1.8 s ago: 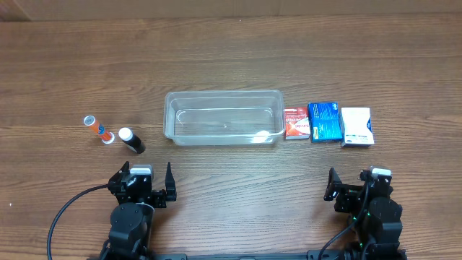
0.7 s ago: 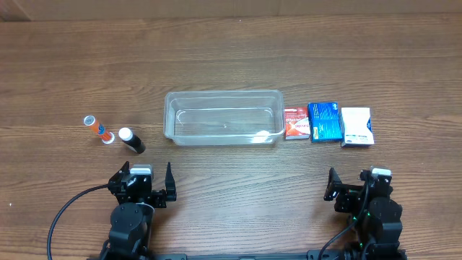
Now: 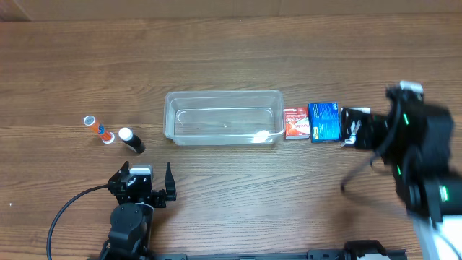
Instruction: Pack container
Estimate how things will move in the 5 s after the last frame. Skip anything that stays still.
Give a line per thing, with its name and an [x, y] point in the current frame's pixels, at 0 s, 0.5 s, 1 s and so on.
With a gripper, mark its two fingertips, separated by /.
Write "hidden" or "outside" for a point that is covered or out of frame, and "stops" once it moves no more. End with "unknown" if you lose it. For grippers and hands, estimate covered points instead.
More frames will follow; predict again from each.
white box: [357, 127] [357, 127] [362, 120] [323, 112] [260, 111] [262, 118] [262, 118] hidden hidden [262, 118] [255, 119]
blue box: [325, 122] [325, 122] [325, 122] [325, 122] [325, 122] [325, 122] [313, 120] [254, 110] [231, 111] [230, 121] [224, 121]
robot's right gripper: [343, 113]/[386, 116] [342, 133]/[374, 136] [350, 130]/[374, 133] [293, 94]/[314, 92] [256, 120]/[279, 118] [327, 85]/[364, 91] [311, 130]/[337, 129] [249, 107]/[276, 100] [222, 120]/[248, 119] [292, 83]/[329, 90] [283, 119]/[312, 119]

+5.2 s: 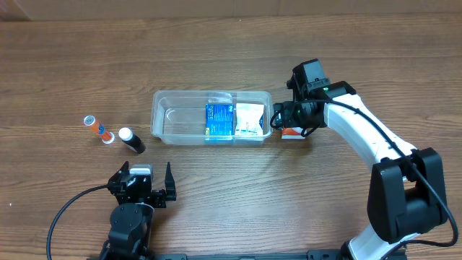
clear plastic container: [212, 118] [212, 118] [212, 118] [212, 118] [212, 118] [212, 118] [212, 118] [212, 118] [212, 118] [211, 119] [227, 110]
white box: [250, 120] [250, 120] [250, 120] [250, 120] [250, 120] [250, 120] [250, 120] [250, 120] [250, 120] [248, 121] [263, 109]
blue box: [219, 121] [219, 121] [219, 121] [219, 121] hidden [219, 121] [219, 121] [219, 121] [219, 121] [219, 122] [235, 114]
red box: [293, 123] [295, 123] [250, 123] [205, 122] [187, 121] [187, 121] [187, 121] [187, 121] [188, 121] [189, 121] [209, 112]
robot's left gripper: [128, 165]/[167, 165] [128, 166]/[167, 166] [128, 166]/[167, 166] [128, 166]/[167, 166] [128, 166]/[167, 166] [128, 166]/[167, 166] [133, 163]/[171, 165] [120, 121]/[168, 120] [185, 125]/[185, 125] [173, 123]/[173, 123] [176, 107]/[199, 102]
robot's right gripper: [278, 124]/[309, 120] [287, 131]/[311, 129] [227, 110]/[251, 103] [184, 126]/[204, 121] [184, 126]/[206, 118] [343, 61]/[377, 70] [368, 74]/[411, 92] stops

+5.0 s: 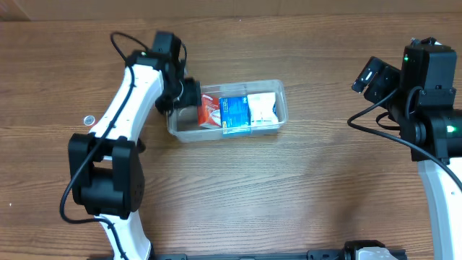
white box: [263, 109] [261, 110] [261, 110] [267, 118] stops
red box: [209, 112] [200, 114] [201, 115] [212, 118] stops
orange tube: [99, 129] [99, 129] [99, 129] [99, 129] [99, 129] [106, 127] [140, 115] [174, 103] [187, 102] [188, 107] [190, 104]
robot's left gripper: [176, 107]/[199, 102] [179, 93]/[180, 92] [188, 115]/[188, 115] [176, 113]/[202, 112] [112, 120]/[145, 111] [79, 132]/[103, 118] [87, 131]/[102, 124] [114, 85]/[123, 83] [186, 103]/[193, 103] [184, 107]/[190, 107] [142, 106]/[179, 105]

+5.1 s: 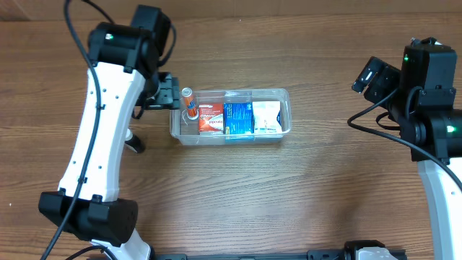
dark bottle with white cap: [132, 141] [143, 132] [158, 119] [173, 106] [184, 118] stops
robot's left gripper: [129, 109]/[167, 106] [114, 143]/[140, 134] [125, 142]/[133, 139] [164, 98]/[174, 97] [179, 112]/[188, 110] [158, 117]/[188, 111] [90, 134]/[138, 126] [86, 111]/[139, 105] [139, 178]/[176, 181] [143, 183]/[179, 185] [143, 183]/[179, 185]

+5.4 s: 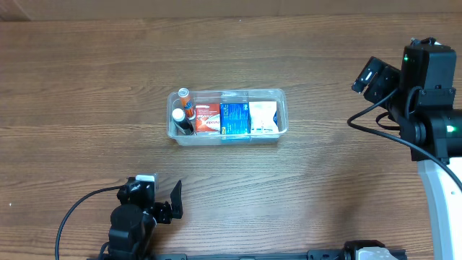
robot's right gripper: [365, 74]/[407, 92] [365, 74]/[407, 92] [365, 74]/[407, 92] [365, 74]/[407, 92] [365, 74]/[407, 92] [365, 74]/[407, 92] [370, 88]/[415, 105] [352, 169]/[389, 181] [341, 176]/[376, 188] stops

